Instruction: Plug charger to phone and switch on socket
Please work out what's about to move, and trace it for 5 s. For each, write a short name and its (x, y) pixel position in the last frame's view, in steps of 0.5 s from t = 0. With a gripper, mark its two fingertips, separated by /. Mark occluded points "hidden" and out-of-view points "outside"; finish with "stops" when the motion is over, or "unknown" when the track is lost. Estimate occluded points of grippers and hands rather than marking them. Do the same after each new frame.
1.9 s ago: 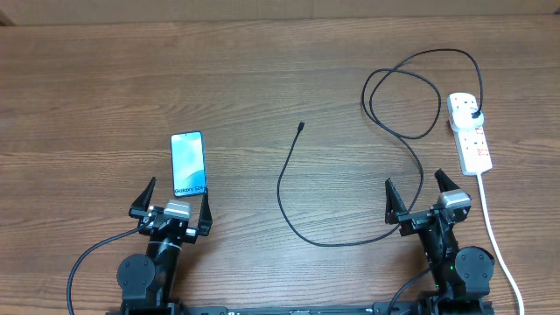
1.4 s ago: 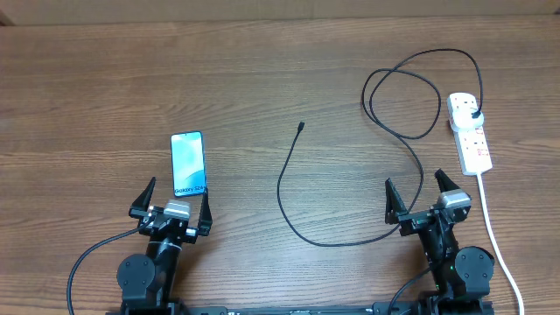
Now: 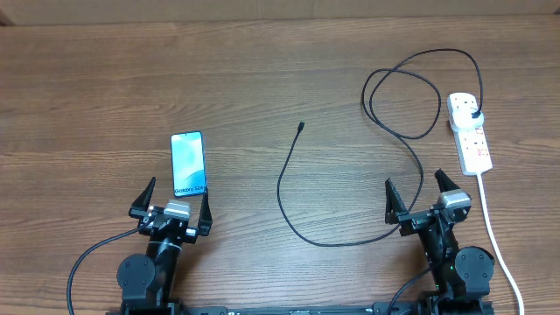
robot's left gripper: (157, 179)/(204, 189) (156, 179)/(204, 189) (156, 180)/(204, 189) (149, 176)/(198, 184) (155, 124)/(203, 136) (178, 124)/(220, 128) (160, 138)/(197, 129) (152, 157)/(193, 141) (162, 160)/(201, 147) (170, 160)/(208, 150) (172, 165)/(210, 157)

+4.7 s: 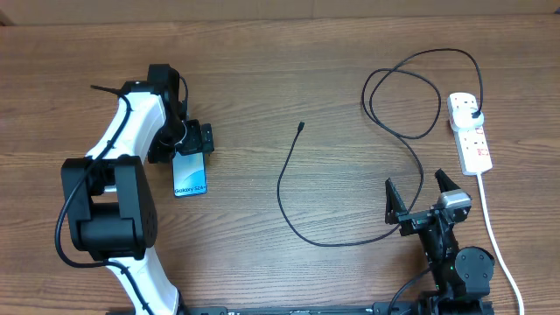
blue-screen smartphone: (188, 164) (188, 164) (194, 164) (206, 166) (209, 167) (209, 167) (209, 167) (209, 167) (209, 164) (219, 162) (225, 162)
robot's left gripper: (171, 161)/(209, 152) (171, 168)/(209, 160) (178, 163)/(213, 156) (197, 158)/(234, 158) (194, 157)/(229, 169) (196, 156)/(227, 166) (197, 156)/(230, 158) (196, 157)/(226, 166) (198, 157)/(226, 163) (205, 156)/(236, 149) (211, 155)/(247, 152)

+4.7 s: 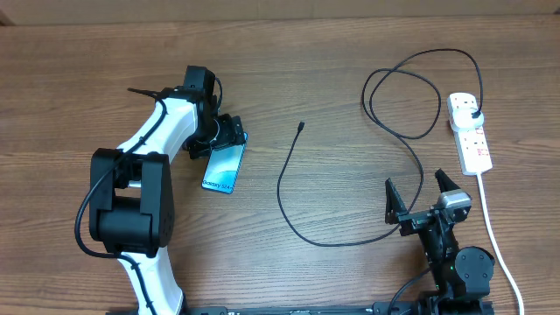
robot's left gripper: (212, 154)/(244, 143) (210, 154)/(246, 158) (207, 152)/(241, 159) (207, 151)/(242, 159) (206, 151)/(242, 157) (206, 159)/(238, 162) (204, 165)/(238, 169) (205, 161)/(238, 164) (208, 157)/(237, 160) (208, 158)/(236, 160) (216, 155)/(244, 157)

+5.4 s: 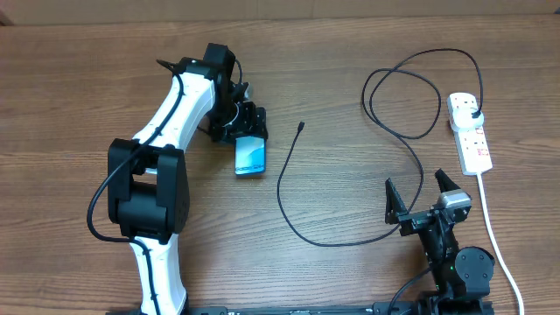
blue-screen smartphone: (250, 146) (261, 145) (264, 145) (271, 142) (278, 138) (283, 134) (282, 126) (282, 126) (280, 128) (282, 136) (279, 138)
robot's left gripper: (240, 141)/(266, 136) (251, 144)/(275, 130) (254, 149)/(276, 132) (265, 151)/(282, 126) (273, 151)/(287, 123) (281, 148)/(292, 118) (279, 140)/(289, 109) (280, 139)/(289, 108) (275, 142)/(284, 112) (276, 149)/(288, 121) (278, 151)/(289, 123)
robot's right gripper: (391, 181)/(438, 172) (391, 181)/(438, 172) (391, 181)/(438, 172) (391, 181)/(438, 172) (391, 181)/(438, 172) (390, 181)/(433, 173) (382, 187)/(418, 183) (384, 162)/(421, 168) (369, 129)/(404, 138) (319, 131)/(347, 140) (297, 140)/(315, 146)

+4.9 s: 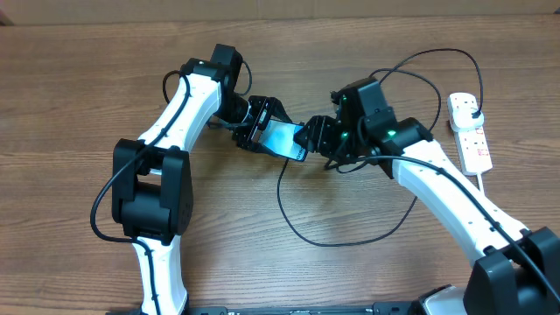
blue-screen smartphone: (279, 138) (281, 138) (282, 138) (283, 137) (285, 137) (299, 114) (321, 76) (330, 53) (320, 51) (312, 51) (305, 55)
robot's left gripper: (277, 151)/(289, 123) (279, 150)/(291, 122) (280, 150)/(291, 122) (281, 150)/(292, 122) (281, 153)/(294, 118) (283, 142)/(298, 104) (301, 86)/(313, 48) (312, 53)/(314, 27) (313, 45)/(314, 36) (314, 41)/(314, 39) (314, 42)/(314, 41)
robot's right gripper: (299, 140)/(319, 147) (297, 137)/(310, 142) (291, 141)/(299, 144) (292, 140)/(297, 142) (294, 140)/(295, 140) (315, 127)/(315, 127) (342, 78)/(342, 78) (325, 61)/(325, 61) (314, 58)/(314, 58) (315, 56)/(315, 56) (314, 53)/(316, 72)

